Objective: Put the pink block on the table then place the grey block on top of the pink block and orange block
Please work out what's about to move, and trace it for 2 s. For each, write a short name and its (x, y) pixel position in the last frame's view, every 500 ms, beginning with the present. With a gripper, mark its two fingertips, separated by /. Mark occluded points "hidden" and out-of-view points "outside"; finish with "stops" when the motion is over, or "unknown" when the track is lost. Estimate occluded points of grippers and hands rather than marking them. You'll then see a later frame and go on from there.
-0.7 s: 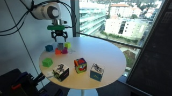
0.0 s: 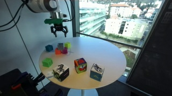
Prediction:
gripper: (65, 37)/(57, 37) (63, 37)/(54, 36) (59, 38)/(50, 37) (56, 35)/(46, 34) (55, 31)/(45, 29)

